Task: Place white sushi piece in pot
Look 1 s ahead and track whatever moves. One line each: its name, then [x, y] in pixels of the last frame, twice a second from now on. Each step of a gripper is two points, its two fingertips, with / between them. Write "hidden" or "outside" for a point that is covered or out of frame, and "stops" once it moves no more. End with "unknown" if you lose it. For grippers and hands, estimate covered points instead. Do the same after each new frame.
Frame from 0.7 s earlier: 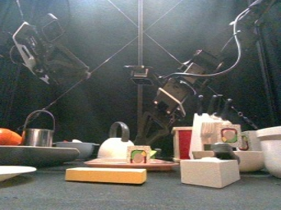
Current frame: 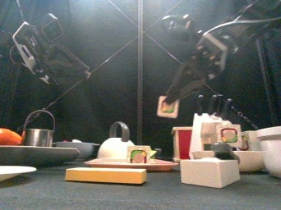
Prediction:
white sushi piece: [168, 107] [242, 111] [268, 112]
robot's right gripper: [170, 94]/[171, 98] [251, 96]/[244, 104] [276, 92]/[263, 103]

